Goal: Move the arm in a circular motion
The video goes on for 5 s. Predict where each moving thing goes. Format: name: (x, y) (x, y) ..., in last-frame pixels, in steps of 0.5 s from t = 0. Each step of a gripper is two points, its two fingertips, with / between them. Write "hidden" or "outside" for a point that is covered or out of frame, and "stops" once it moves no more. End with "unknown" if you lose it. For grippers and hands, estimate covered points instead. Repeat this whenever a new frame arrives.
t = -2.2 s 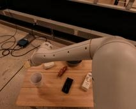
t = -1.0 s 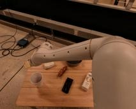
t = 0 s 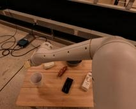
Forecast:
robot's right gripper: (26, 68)/(39, 63) (26, 68)/(39, 63) (26, 68)/(39, 63) (24, 69)/(38, 63) (21, 74)/(35, 66) (29, 79)/(44, 72) (43, 80)/(58, 75) (55, 76)/(69, 72) (65, 67)/(78, 64) (62, 58)/(74, 54) (50, 54)/(61, 48)

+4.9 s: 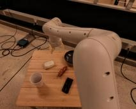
robot's right gripper: (53, 54)/(64, 49) (37, 56)/(47, 48) (29, 67)/(40, 56) (34, 79)/(47, 68) (52, 86)/(66, 79) (73, 81)/(87, 77) (74, 64)/(87, 60) (57, 55)/(68, 49) (40, 61)/(50, 52) (38, 70)/(48, 60) (44, 74)/(55, 65)

